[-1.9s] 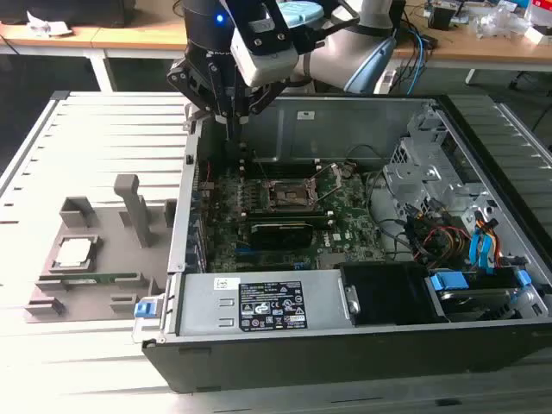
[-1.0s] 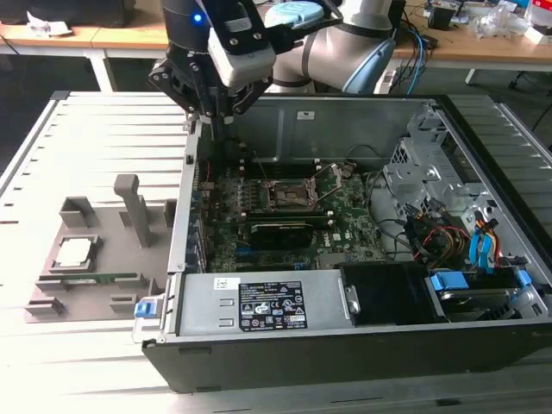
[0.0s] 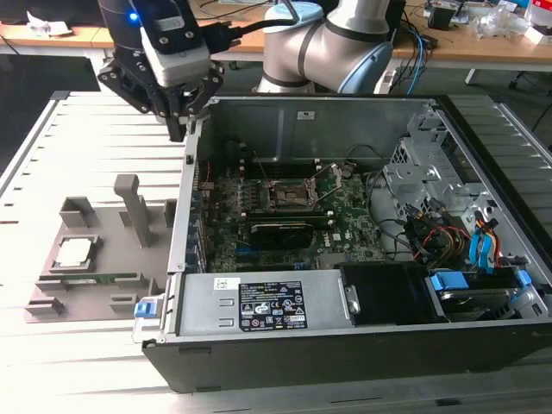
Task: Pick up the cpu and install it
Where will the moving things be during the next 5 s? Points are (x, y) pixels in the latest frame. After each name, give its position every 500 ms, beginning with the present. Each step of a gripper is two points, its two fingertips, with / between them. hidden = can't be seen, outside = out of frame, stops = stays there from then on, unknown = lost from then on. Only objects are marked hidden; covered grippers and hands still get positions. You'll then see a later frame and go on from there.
gripper: (182, 154)/(182, 154) (170, 154)/(169, 154) (157, 155)/(157, 155) (144, 155)/(143, 155) (133, 156)/(133, 156) (120, 157)/(120, 157) (109, 157)/(109, 157) (101, 158)/(101, 158) (93, 158)/(93, 158) (83, 159)/(83, 159) (70, 160)/(70, 160)

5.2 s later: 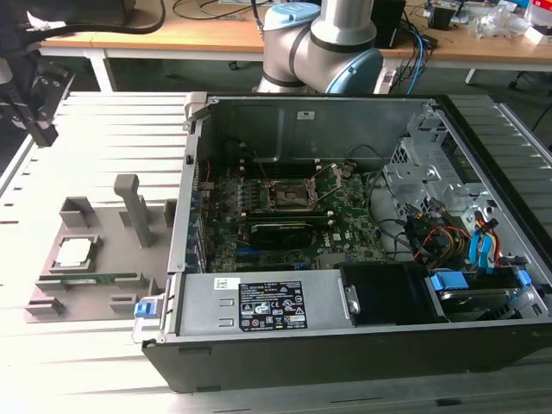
gripper: (64, 161)/(63, 161) (52, 162)/(52, 162) (47, 162)/(47, 162) (47, 162)/(46, 162) (47, 162)/(46, 162) (49, 162)/(44, 162) (63, 161)/(28, 161) (64, 164)/(23, 164) (64, 166)/(23, 166) (64, 169)/(23, 169) (66, 172)/(25, 172)

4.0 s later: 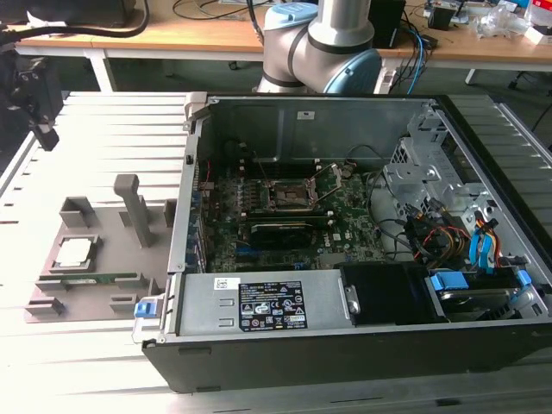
gripper: (64, 166)/(23, 166) (64, 169)/(23, 169) (66, 172)/(25, 172) (68, 175)/(28, 176) (69, 179)/(30, 179) (72, 184)/(33, 184) (74, 186)/(35, 187) (76, 191)/(39, 191) (78, 194)/(41, 194) (80, 196)/(42, 196) (81, 199)/(44, 199)

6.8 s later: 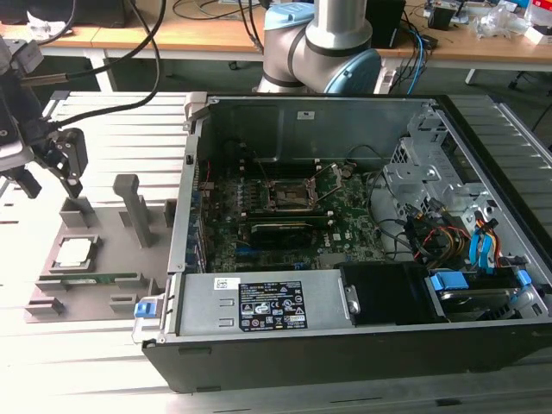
gripper: (86, 208)/(51, 208) (88, 210)/(52, 211) (90, 214)/(55, 214) (92, 218)/(58, 218) (94, 221)/(60, 221) (95, 223)/(62, 224) (97, 226)/(64, 227) (98, 228)/(65, 228) (100, 231)/(67, 231) (101, 234)/(69, 234) (100, 241)/(67, 243)

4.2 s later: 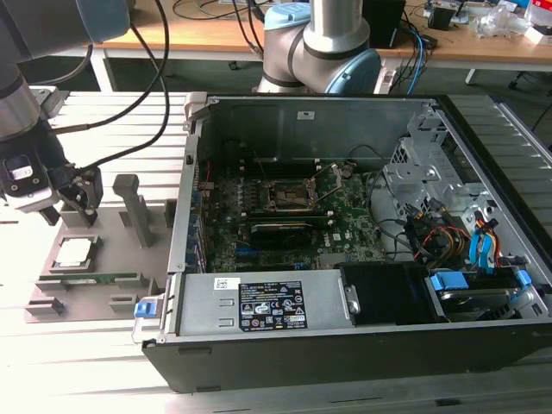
gripper: (101, 232)/(68, 232) (101, 239)/(68, 239) (101, 242)/(67, 244) (99, 248)/(66, 251) (101, 253)/(68, 256) (101, 255)/(69, 258) (101, 256)/(69, 260) (102, 258)/(70, 262) stops

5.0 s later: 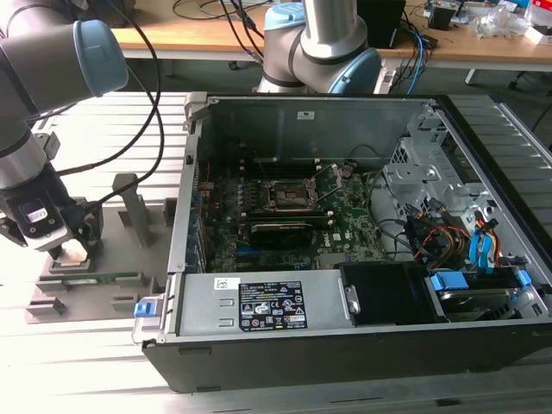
silver square CPU: (73, 253) (73, 253) (73, 252) (71, 250) (70, 248) (68, 245) (66, 242) (65, 240) (63, 238) (62, 235) (59, 232)
gripper: (101, 260)/(72, 263) (101, 260)/(72, 263) (101, 260)/(72, 263) (100, 258)/(71, 262) (99, 256)/(70, 260) (97, 253)/(67, 257) (95, 251)/(65, 254) (94, 249)/(64, 252) (93, 247)/(62, 250) (91, 245)/(61, 248) (90, 242)/(59, 246)

